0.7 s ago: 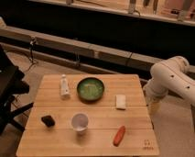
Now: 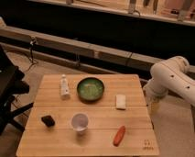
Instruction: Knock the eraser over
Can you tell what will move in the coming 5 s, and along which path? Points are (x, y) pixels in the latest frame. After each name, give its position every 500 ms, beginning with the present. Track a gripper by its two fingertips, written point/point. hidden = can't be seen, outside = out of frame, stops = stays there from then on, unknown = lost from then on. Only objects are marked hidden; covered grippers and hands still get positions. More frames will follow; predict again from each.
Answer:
robot's right gripper: (149, 112)/(144, 90) (149, 112)/(144, 90) (149, 112)/(144, 90) (149, 112)/(144, 90) (149, 112)/(144, 90) (149, 112)/(143, 90) (150, 112)/(143, 90) (150, 112)/(143, 90) (148, 110)/(143, 93) (131, 98)/(130, 94) (115, 96)/(114, 94)

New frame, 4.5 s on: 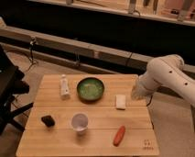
robot's right gripper: (131, 98)/(130, 94) (115, 96)/(114, 94) (115, 96)/(115, 95) (113, 97)/(112, 96) (112, 98)/(112, 96) (107, 98)/(107, 97) (105, 99)/(105, 98) (105, 100)/(104, 98) (102, 101)/(101, 99) (100, 101)/(99, 100) (98, 102)/(97, 101)

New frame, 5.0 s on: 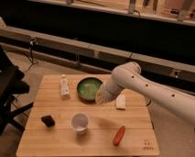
robot's right gripper: (98, 102)/(97, 101) (95, 103)/(95, 102) (93, 104)/(92, 102) (90, 104)/(90, 103) (88, 106)/(87, 105) (85, 107)/(84, 106) (83, 108)/(82, 107) (80, 109)/(79, 108) (78, 110)/(77, 109) (76, 112)/(75, 111) (74, 113)/(73, 112)

